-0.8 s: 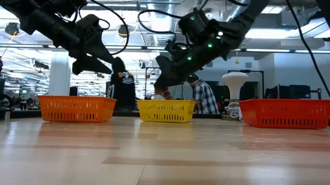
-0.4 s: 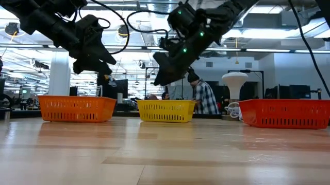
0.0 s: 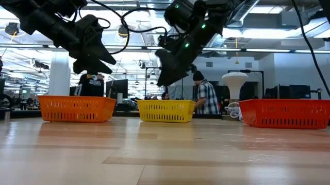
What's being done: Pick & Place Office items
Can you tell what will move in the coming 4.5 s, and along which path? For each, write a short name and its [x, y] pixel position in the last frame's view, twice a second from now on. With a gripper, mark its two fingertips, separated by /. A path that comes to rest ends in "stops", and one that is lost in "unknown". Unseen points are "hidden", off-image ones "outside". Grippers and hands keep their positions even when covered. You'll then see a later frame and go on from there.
robot's left gripper: [112, 72]/[115, 64] [114, 63]/[115, 56] [110, 39]/[110, 37] [107, 12]/[107, 12] [98, 15]/[98, 15] [94, 28]/[94, 28] [94, 33]/[94, 33] stops
robot's right gripper: [158, 85]/[163, 85] [189, 46]/[191, 49] [226, 15]/[225, 15] outside outside [287, 1]/[286, 1] [282, 20]/[282, 20] [282, 28]/[281, 28] stops

